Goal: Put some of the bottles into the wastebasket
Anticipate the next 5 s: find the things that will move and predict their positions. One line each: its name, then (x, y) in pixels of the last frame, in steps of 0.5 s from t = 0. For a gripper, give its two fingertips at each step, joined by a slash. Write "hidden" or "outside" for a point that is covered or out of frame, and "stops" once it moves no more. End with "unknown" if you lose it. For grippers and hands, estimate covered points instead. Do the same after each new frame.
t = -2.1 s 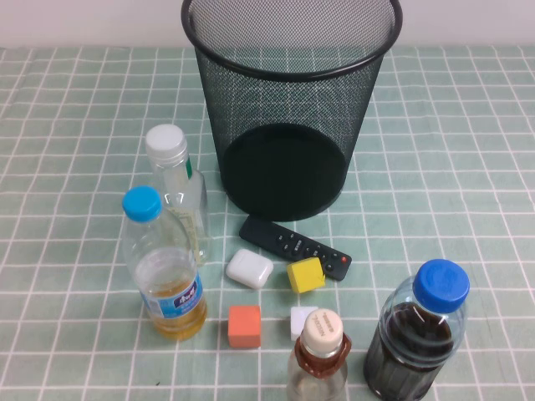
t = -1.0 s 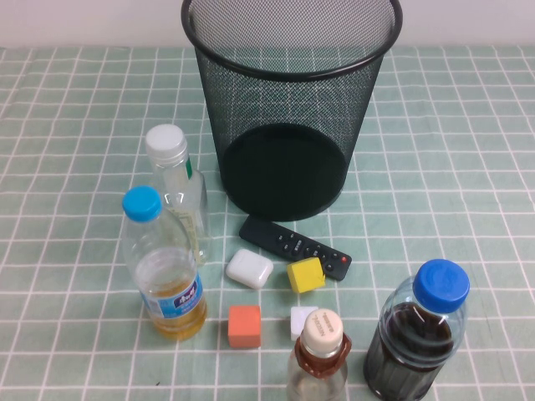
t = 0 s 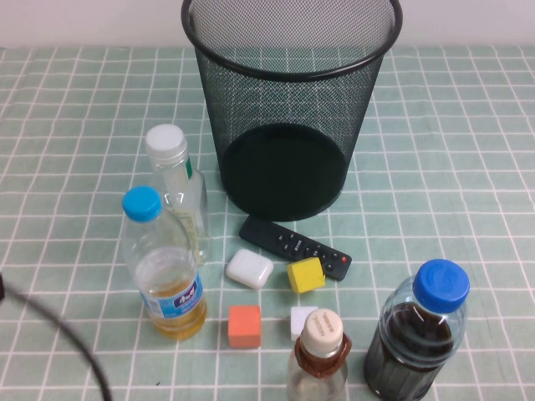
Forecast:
clear bottle with white cap: (179, 195) (179, 195) (179, 195) (177, 196) (174, 197) (147, 160) hidden hidden hidden (285, 124) (282, 128)
robot's left gripper: (47, 327)/(47, 327) (147, 144)/(147, 144) (225, 158)/(234, 163) (215, 155)/(255, 177) (216, 184)/(240, 196) (153, 39)/(187, 54) outside outside/(366, 11) (351, 95)/(371, 110) (365, 55)/(376, 62) outside

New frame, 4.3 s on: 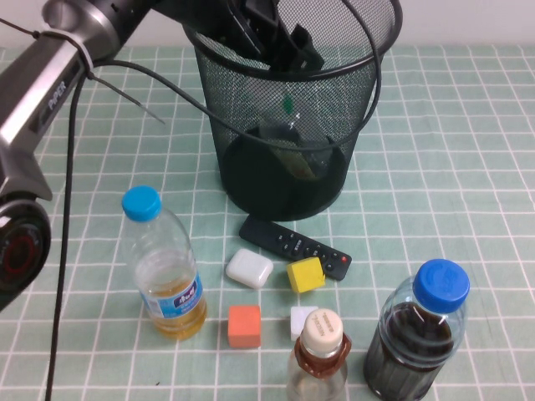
clear bottle with white cap: (287, 122) (284, 126) (280, 130) stops
small Nescafe bottle with cream cap: (318, 360) (318, 360) (318, 360) (318, 360) (318, 360) (318, 360) (319, 361) (321, 364) (320, 365) (319, 366) (305, 339)
robot's left gripper: (349, 86)/(377, 104) (359, 11)/(360, 11) outside (109, 210)/(109, 211) (62, 375)/(62, 375) outside outside stops
robot's right gripper: outside outside outside outside (398, 223)/(399, 223) (351, 315)/(385, 271) (360, 338)/(402, 301) (354, 358)/(396, 320) (338, 377)/(381, 340) (354, 390)/(398, 354) (383, 352)/(384, 351)

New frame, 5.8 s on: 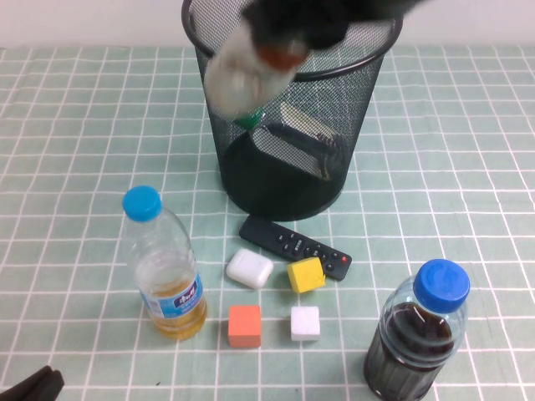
small Nescafe bottle with cream cap: (255, 67) (297, 16) (298, 56) (312, 92) (330, 124) (279, 157) stops
robot's left gripper: outside outside outside outside outside outside outside outside outside outside (58, 387)/(58, 387)
robot's right gripper: outside outside (343, 7)/(360, 6) outside outside outside outside outside outside stops

